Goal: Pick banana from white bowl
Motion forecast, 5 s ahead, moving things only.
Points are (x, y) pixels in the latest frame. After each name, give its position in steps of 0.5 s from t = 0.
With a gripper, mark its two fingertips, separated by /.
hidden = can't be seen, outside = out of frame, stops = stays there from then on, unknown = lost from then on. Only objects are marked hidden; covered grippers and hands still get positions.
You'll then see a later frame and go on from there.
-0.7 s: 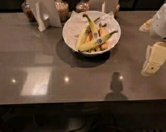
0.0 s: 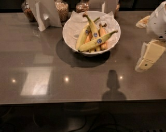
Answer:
robot gripper: (136, 25)/(137, 71) (126, 18)/(125, 62) (112, 19)/(113, 50) (99, 25)/(101, 40) (93, 26)/(96, 41) (89, 27)/(92, 45) (88, 30)/(91, 46) (88, 33)/(91, 48) (88, 35)/(92, 50) (89, 36)/(93, 50) (91, 37)/(94, 49)

